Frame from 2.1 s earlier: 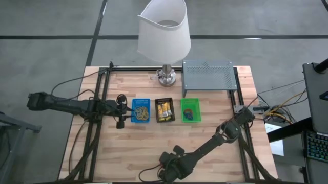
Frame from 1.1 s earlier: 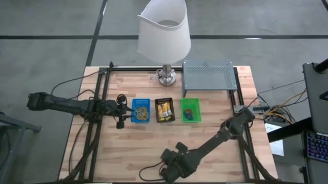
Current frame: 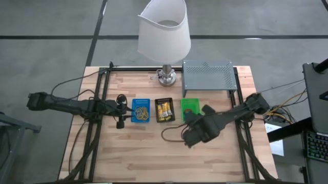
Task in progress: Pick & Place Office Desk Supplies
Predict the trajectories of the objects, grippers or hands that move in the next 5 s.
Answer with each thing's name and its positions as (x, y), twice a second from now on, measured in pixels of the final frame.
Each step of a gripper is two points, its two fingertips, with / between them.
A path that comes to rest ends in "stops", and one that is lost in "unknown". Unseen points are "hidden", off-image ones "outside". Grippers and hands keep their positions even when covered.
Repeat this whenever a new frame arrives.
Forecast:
robot's right gripper: (193, 121)/(194, 119) (196, 113)/(197, 112) (191, 109)/(192, 108) (191, 110)/(192, 109) (188, 111)/(192, 108) (189, 110)/(192, 107) (192, 109)/(196, 106) (196, 117)/(198, 113) (193, 126)/(194, 123) (193, 125)/(193, 122) (192, 124)/(191, 121)

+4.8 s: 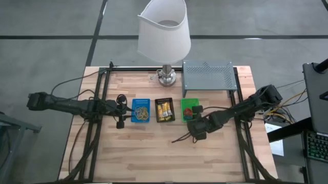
green basket with colored rubber bands: (191, 110) (191, 110) (191, 110) (194, 109) (199, 108) (210, 100) (222, 87) (232, 77) (232, 72) (230, 71) (228, 71)
robot's right gripper: (192, 123)/(191, 120) (191, 123)/(191, 121) (191, 122)/(191, 122) (193, 121)/(193, 121) (199, 122)/(199, 122) (209, 115)/(209, 115) (223, 101)/(223, 101) (231, 90)/(231, 90) (230, 86)/(230, 86) (229, 83)/(229, 83) (226, 82)/(226, 82)

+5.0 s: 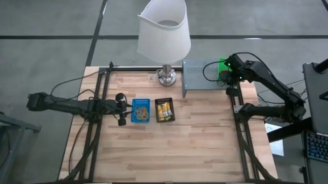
robot's right gripper: (226, 82)/(226, 82) (225, 83)/(225, 82) (226, 84)/(226, 83) (227, 85)/(227, 84) (227, 86)/(227, 82) (229, 81)/(230, 77) (223, 84)/(224, 80) (204, 97)/(204, 93) (194, 106)/(194, 101) (180, 117)/(180, 112) (173, 120)/(173, 116)

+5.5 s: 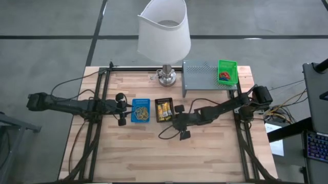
black basket with glue sticks: (165, 110) (165, 110) (165, 110) (165, 110) (165, 110) (170, 107) (175, 106) (179, 105) (187, 97) (198, 86) (209, 75)
robot's right gripper: (172, 125)/(171, 121) (172, 125)/(172, 121) (171, 125)/(170, 121) (170, 124)/(169, 121) (170, 122)/(170, 121) (174, 118)/(174, 118) (178, 118)/(178, 118) (183, 118)/(183, 118) (191, 110)/(191, 110) (208, 94)/(208, 94) (213, 86)/(213, 86)

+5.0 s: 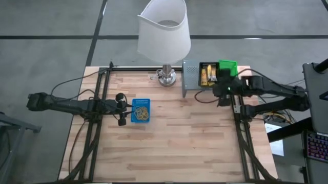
robot's right gripper: (213, 86)/(213, 86) (210, 81)/(210, 81) (209, 78)/(209, 78) (211, 78)/(211, 78) (212, 81)/(211, 80) (213, 81)/(213, 80) (212, 81)/(212, 78) (211, 82)/(211, 79) (205, 85)/(205, 82) (191, 100)/(190, 97) (174, 109)/(174, 105)

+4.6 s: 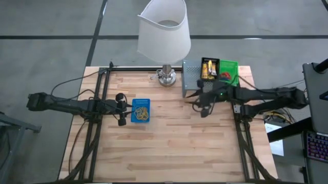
blue basket with yellow rubber bands: (140, 110) (140, 110) (140, 110) (140, 110) (140, 110) (141, 110) (142, 110) (142, 110) (142, 110) (148, 110) (157, 112)
robot's right gripper: (187, 102)/(186, 98) (171, 109)/(171, 104) (159, 111)/(159, 105) (146, 121)/(146, 115) (145, 124)/(144, 119) (146, 126)/(146, 121) (147, 125)/(147, 121) (147, 123)/(147, 122) (149, 121)/(149, 121) (157, 121)/(157, 121) (167, 121)/(167, 121)

